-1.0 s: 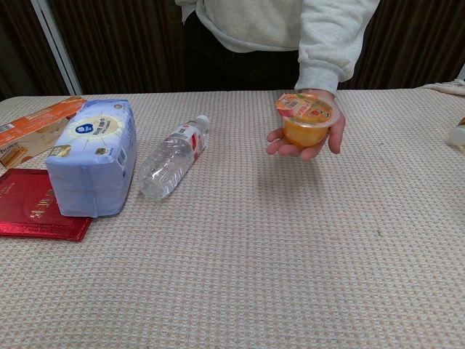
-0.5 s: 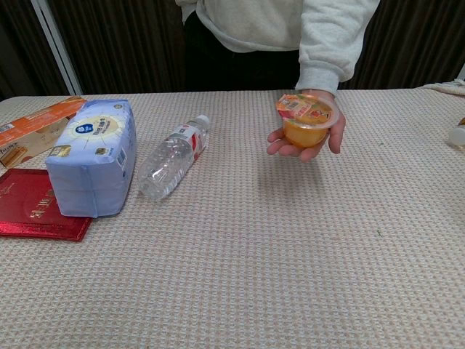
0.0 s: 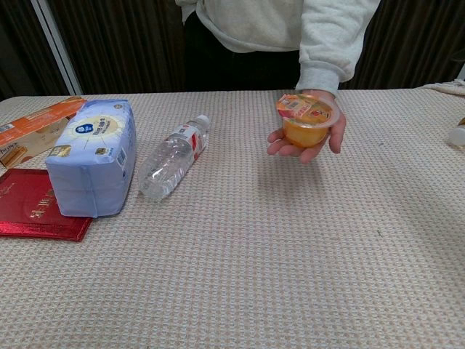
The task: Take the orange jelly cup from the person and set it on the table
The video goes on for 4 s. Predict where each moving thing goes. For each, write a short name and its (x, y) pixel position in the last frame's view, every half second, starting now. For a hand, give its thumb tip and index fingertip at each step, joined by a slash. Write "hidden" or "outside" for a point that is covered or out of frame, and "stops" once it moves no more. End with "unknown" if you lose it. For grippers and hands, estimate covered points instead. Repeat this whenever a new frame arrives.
orange jelly cup: (307, 119) (310, 121) (311, 122) (313, 123) (321, 116) (390, 132) (450, 186) (404, 195) (394, 189)
hand (human) on the left: (336, 152)/(304, 161) (338, 153)/(307, 163) (339, 154)/(308, 165) (342, 154)/(310, 170) (344, 153)/(301, 171) (346, 150)/(297, 172) (351, 147)/(301, 169) stops
right hand (five-fingered robot): outside (375, 129)/(345, 65) (306, 134)/(283, 89) (296, 142)/(281, 112) (297, 136)/(286, 111) (371, 150)/(356, 123) (444, 206)/(423, 173) (430, 211)/(403, 163) (451, 103)/(461, 92)

